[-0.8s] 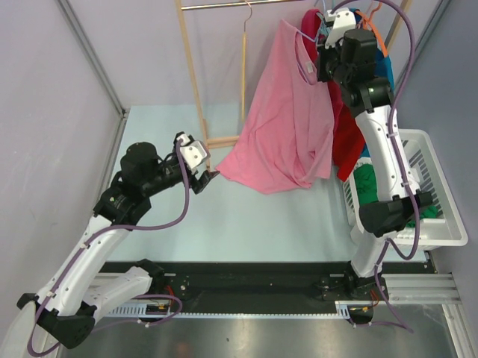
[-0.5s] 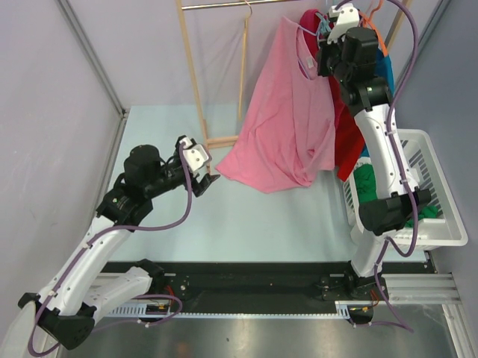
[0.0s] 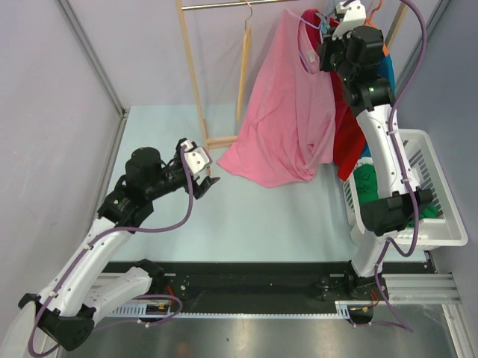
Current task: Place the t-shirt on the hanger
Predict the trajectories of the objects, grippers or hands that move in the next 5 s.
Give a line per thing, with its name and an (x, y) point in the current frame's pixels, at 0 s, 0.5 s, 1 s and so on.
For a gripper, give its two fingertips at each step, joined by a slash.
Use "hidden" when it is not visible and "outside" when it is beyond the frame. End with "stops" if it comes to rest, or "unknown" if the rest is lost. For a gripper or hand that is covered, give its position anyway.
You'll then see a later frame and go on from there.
pink t-shirt: (285, 114) (284, 113) (282, 115) (283, 118) (282, 120) (287, 115) (296, 110) (306, 105) (313, 100) (308, 101) (304, 101)
lavender wire hanger: (318, 34) (315, 31) (309, 35) (307, 39) (306, 43) (310, 43) (317, 43) (324, 43) (329, 43) (325, 44) (320, 44)
robot's left gripper: (205, 154)/(219, 177) (204, 154)/(219, 178) (205, 154)/(219, 178) (205, 157)/(219, 180) (205, 167)/(219, 189) (200, 168)/(216, 188) (195, 166)/(211, 185) (192, 167)/(209, 186) (193, 166)/(210, 183) (189, 165)/(209, 183) (174, 168)/(196, 179)
robot's right gripper: (321, 48)/(321, 48) (317, 45)/(317, 45) (310, 49)/(310, 49) (306, 56)/(313, 54) (290, 100)/(316, 84) (252, 165)/(265, 144) (242, 178)/(255, 162) (253, 146)/(253, 146) (285, 85)/(285, 85) (253, 135)/(271, 127) (270, 158)/(285, 142)

